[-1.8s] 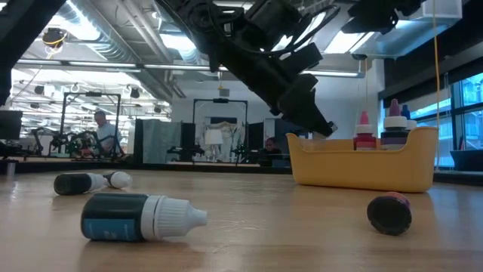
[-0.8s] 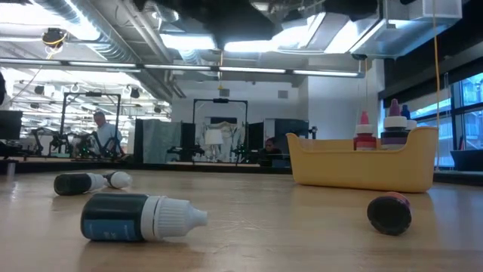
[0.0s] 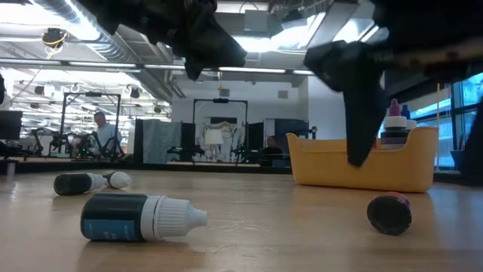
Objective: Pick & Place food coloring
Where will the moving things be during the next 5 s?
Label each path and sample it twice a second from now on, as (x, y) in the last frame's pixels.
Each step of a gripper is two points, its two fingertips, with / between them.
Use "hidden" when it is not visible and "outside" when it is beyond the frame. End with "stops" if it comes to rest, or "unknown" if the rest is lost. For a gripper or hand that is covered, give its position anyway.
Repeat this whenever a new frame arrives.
small dropper bottle with pink label: (389, 213) (386, 212) (318, 207) (251, 202) (269, 205) (268, 206) (252, 205) (260, 161) (285, 106) (299, 127) (309, 145)
robot's left gripper: (245, 63)/(246, 56) (242, 68)/(243, 61) (240, 72)/(241, 65) (216, 75)/(212, 66) (199, 68)/(193, 56) (186, 70)/(179, 57) (183, 76)/(178, 63) (179, 77)/(173, 63) (173, 84)/(168, 71) (161, 92)/(154, 79) (124, 130)/(111, 122)
robot's right gripper: (464, 183)/(357, 165) (402, 223)/(352, 206) (382, 208)/(378, 207) (382, 208)/(364, 203) (303, 176)/(274, 164) (301, 175)/(261, 164) (270, 227)/(239, 210) (255, 190)/(246, 187) (301, 95)/(297, 95) (308, 129)/(306, 128) (310, 149)/(308, 148)

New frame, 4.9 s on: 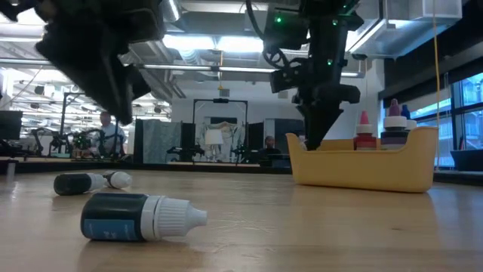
small white-capped dropper bottle: (116, 180) (116, 180) (116, 180) (116, 180) (116, 180) (116, 180) (120, 179) (143, 164) (233, 98) (263, 54) (265, 43)
robot's left gripper: (129, 123)/(118, 114) (117, 136)/(96, 125) (104, 137)/(77, 126) (113, 136)/(83, 131) (128, 138)/(104, 139) (129, 174)/(108, 178) (122, 186)/(109, 189) (146, 167)/(138, 169) (230, 107)/(228, 104) (258, 64)/(258, 58) (261, 55)/(260, 47)
robot's right gripper: (311, 149)/(309, 148) (308, 149)/(307, 148) (309, 149)/(306, 147) (309, 149)/(308, 148) (295, 146)/(294, 145) (294, 146)/(293, 145) (273, 117)/(275, 116) (281, 77)/(279, 79) (293, 46)/(285, 52) (290, 45)/(281, 50) (278, 26)/(271, 33)

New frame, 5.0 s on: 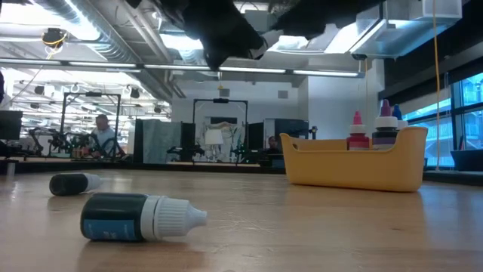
small white-capped dropper bottle: (265, 43) (270, 38) (275, 34) (301, 107) hidden hidden hidden hidden hidden hidden hidden
small dark dropper bottle with white cap: (76, 184) (76, 184) (76, 184) (76, 184) (76, 184) (76, 184) (76, 184) (76, 184) (76, 184) (87, 180) (114, 172)
robot's left gripper: (261, 55)/(260, 47) (275, 36)/(275, 27) (273, 41)/(273, 30) (220, 96)/(217, 82) (181, 116)/(176, 102) (130, 132)/(128, 119) (118, 130)/(114, 116) (125, 133)/(122, 117) (103, 137)/(110, 126) (71, 180)/(78, 182) (78, 188)/(80, 189)
robot's right gripper: (278, 26)/(271, 33) (276, 23)/(270, 30) (275, 27)/(272, 30) (310, 110)/(309, 111) (307, 149)/(307, 149) stops

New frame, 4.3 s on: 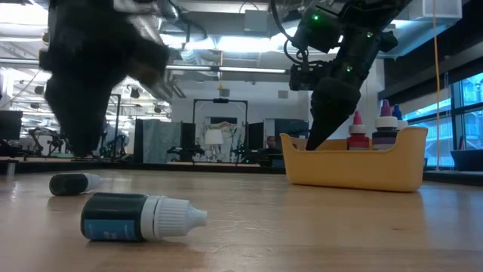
small dark dropper bottle with white cap: (76, 184) (103, 176) (130, 167) (157, 159) (211, 130) (265, 101) (286, 90) (288, 90) (301, 112) hidden hidden
robot's left gripper: (85, 156)/(93, 150) (76, 188)/(79, 190) (75, 191)/(74, 193) (152, 169)/(153, 170) (256, 125)/(259, 122) (284, 100)/(287, 95) (285, 101)/(287, 97) (283, 103)/(286, 98) (262, 123)/(266, 108) (230, 130)/(222, 105) (220, 123)/(202, 102)
robot's right gripper: (308, 151)/(308, 151) (307, 151)/(308, 151) (307, 151)/(307, 151) (282, 108)/(281, 111) (283, 78)/(274, 85) (286, 77)/(277, 85) (292, 87)/(286, 91) (291, 87)/(288, 89) (309, 111)/(306, 113) (311, 135)/(311, 135) (316, 166)/(315, 164)

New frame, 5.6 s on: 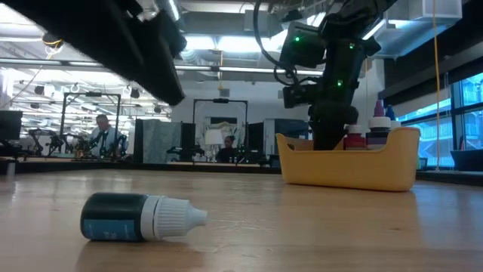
small dropper bottle with blue label: (141, 218) (141, 218) (141, 218) (148, 205) (177, 173) (229, 140) (282, 108) (291, 94) (289, 86) (291, 86) (307, 115)
robot's left gripper: (179, 104)/(142, 84) (175, 142)/(129, 137) (169, 186)/(116, 195) (165, 220)/(128, 234) (189, 172)/(178, 174) (258, 132)/(261, 134) (294, 112)/(298, 110) (291, 86)/(296, 84) (286, 91)/(291, 89) (286, 91)/(291, 90) (261, 112)/(267, 112)
robot's right gripper: (315, 166)/(315, 165) (316, 167)/(316, 166) (314, 166)/(316, 165) (314, 166)/(316, 165) (310, 142)/(312, 144) (296, 70)/(284, 84) (297, 81)/(285, 90) (305, 87)/(292, 95) (296, 86)/(286, 92) (294, 86)/(291, 89) (317, 116)/(314, 117)

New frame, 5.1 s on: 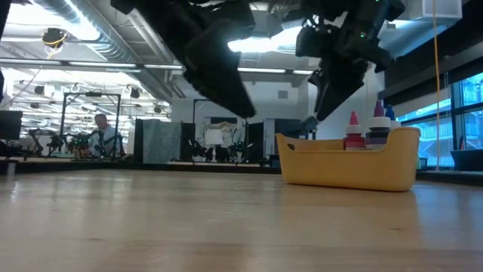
small dropper bottle with blue label: (311, 122) (312, 132) (312, 142) hidden hidden hidden hidden hidden hidden hidden hidden
small white-capped dropper bottle: hidden hidden hidden hidden hidden hidden hidden (57, 154) (205, 88) (229, 56) (253, 23)
robot's left gripper: (247, 116)/(253, 116) (182, 146)/(176, 142) (144, 147)/(135, 141) (72, 120)/(75, 115) outside outside outside (72, 166)/(76, 167) (233, 85)/(236, 83) (270, 20)/(271, 16) outside
robot's right gripper: (318, 120)/(316, 120) (317, 139)/(315, 139) (317, 144)/(315, 144) (317, 144)/(315, 144) (318, 144)/(315, 144) (318, 144)/(316, 144) (318, 143)/(316, 144) (300, 120)/(298, 122) (290, 66)/(287, 72) (287, 26)/(280, 34) (278, 11)/(272, 20)

